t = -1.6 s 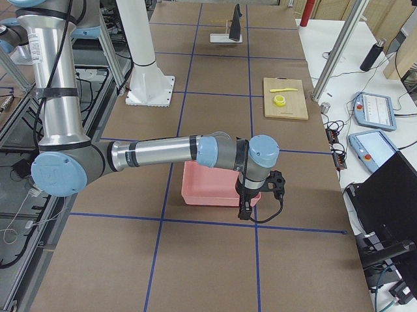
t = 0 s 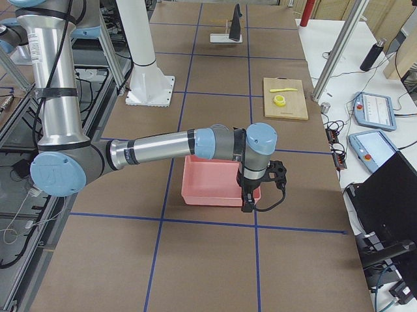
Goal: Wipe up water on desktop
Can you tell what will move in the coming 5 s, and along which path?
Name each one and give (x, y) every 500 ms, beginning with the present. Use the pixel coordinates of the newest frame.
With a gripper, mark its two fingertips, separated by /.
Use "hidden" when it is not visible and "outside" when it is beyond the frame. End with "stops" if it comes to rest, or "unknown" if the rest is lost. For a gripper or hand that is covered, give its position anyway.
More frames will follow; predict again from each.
dark grey cloth: (235, 25) (235, 25) (235, 25) (235, 25) (235, 25) (235, 25) (235, 25) (236, 24) (239, 23) (246, 21) (254, 19)
robot's left gripper: outside outside outside outside (238, 2)/(242, 6) (236, 9)/(238, 12) (236, 13)/(237, 14) (237, 13)/(237, 13) (244, 6)/(244, 6) outside outside
robot's right gripper: (242, 187)/(245, 209) (243, 185)/(246, 207) (242, 180)/(245, 202) (243, 176)/(245, 198) (243, 175)/(245, 198) (244, 174)/(246, 197) (246, 172)/(248, 195) (246, 172)/(248, 195) (249, 170)/(251, 193) (251, 167)/(255, 189) (255, 150)/(267, 168)

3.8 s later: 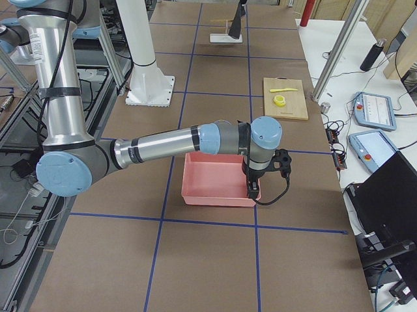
dark grey cloth: (236, 23) (243, 21) (251, 19) (257, 19) (254, 29) (252, 42) (246, 52) (241, 60) (237, 63) (233, 66) (233, 66)
robot's left gripper: (240, 11)/(240, 11) outside outside (259, 6)/(260, 6) (256, 17)/(256, 17) (251, 32)/(251, 32) (250, 42)/(250, 42) (241, 51)/(241, 51) (235, 54)/(235, 55) stops
robot's right gripper: (247, 172)/(250, 194) (250, 168)/(253, 191) (254, 160)/(262, 181) (254, 124)/(270, 138) (253, 85)/(268, 96) (243, 69)/(258, 78) (233, 63)/(248, 70) (229, 63)/(244, 69) (229, 63)/(243, 70) (229, 65)/(241, 71) (231, 68)/(237, 70)

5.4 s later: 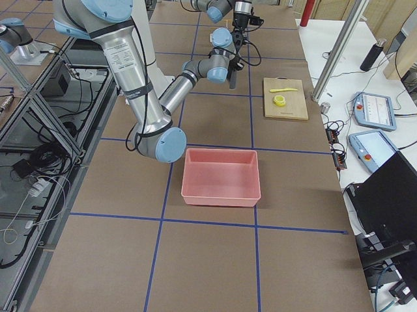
dark grey cloth: (233, 66) (235, 69) (235, 73) (234, 78) (236, 91) (239, 109) (241, 127) (237, 133) (232, 136) (222, 128) (212, 117)
robot's left gripper: (234, 55)/(234, 56) (234, 55)/(235, 56) (234, 53)/(240, 55) (237, 46)/(244, 47) (248, 29)/(246, 32) (255, 23)/(254, 27) (261, 12)/(260, 18) (260, 5)/(259, 12) (258, 0)/(256, 8) outside/(249, 5) outside/(248, 3)
robot's right gripper: (233, 68)/(235, 69) (234, 69)/(235, 70) (235, 70)/(235, 70) (236, 71)/(236, 71) (240, 80)/(240, 80) (239, 96)/(239, 96) (243, 114)/(243, 114) (243, 128)/(243, 128) (231, 129)/(231, 129) (220, 122)/(220, 122) (206, 110)/(206, 110)

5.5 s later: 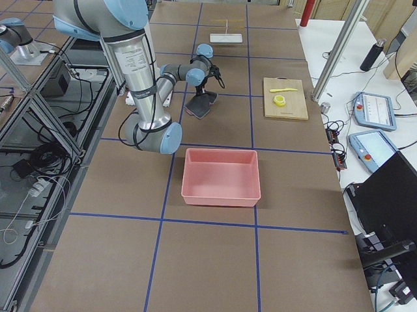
dark grey cloth: (201, 105) (204, 92) (211, 95) (218, 101) (226, 109) (233, 122) (239, 131) (242, 135) (237, 135) (228, 127) (219, 117)
robot's left gripper: outside/(248, 2) outside/(245, 3) outside/(245, 3) outside/(246, 3) outside/(243, 3) outside/(239, 4) stops
robot's right gripper: (198, 96)/(198, 96) (204, 80)/(204, 80) (209, 83)/(209, 83) (218, 95)/(218, 96) (229, 112)/(229, 112) (237, 127)/(237, 127) (242, 133)/(242, 134) (243, 128)/(243, 128) (240, 125)/(240, 125) (225, 122)/(225, 122) (213, 108)/(214, 108)

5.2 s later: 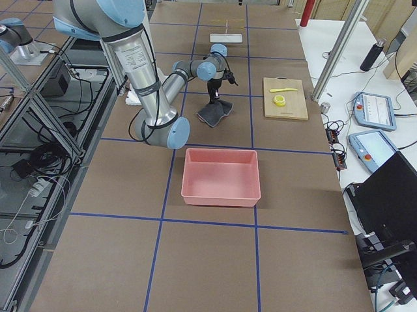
dark grey cloth: (214, 112) (223, 118) (234, 123) (249, 127) (253, 123) (252, 125) (238, 155) (232, 173) (231, 178) stops
robot's right gripper: (211, 103)/(211, 104) (217, 104)/(217, 104) (238, 120)/(238, 120) (250, 119)/(251, 120) (253, 103)/(253, 103) (256, 112)/(256, 113) (241, 145)/(241, 146) (235, 148)/(235, 149) (234, 138)/(238, 151) (237, 143)/(241, 161) (234, 167)/(235, 189)

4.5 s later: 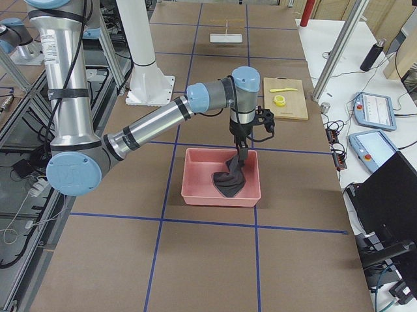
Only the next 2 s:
robot's left gripper: outside/(239, 4) outside/(239, 1) outside stops
robot's right gripper: (237, 144)/(240, 162) (234, 168)/(235, 190) (230, 187)/(230, 210) (231, 201)/(230, 225) (236, 200)/(236, 224)

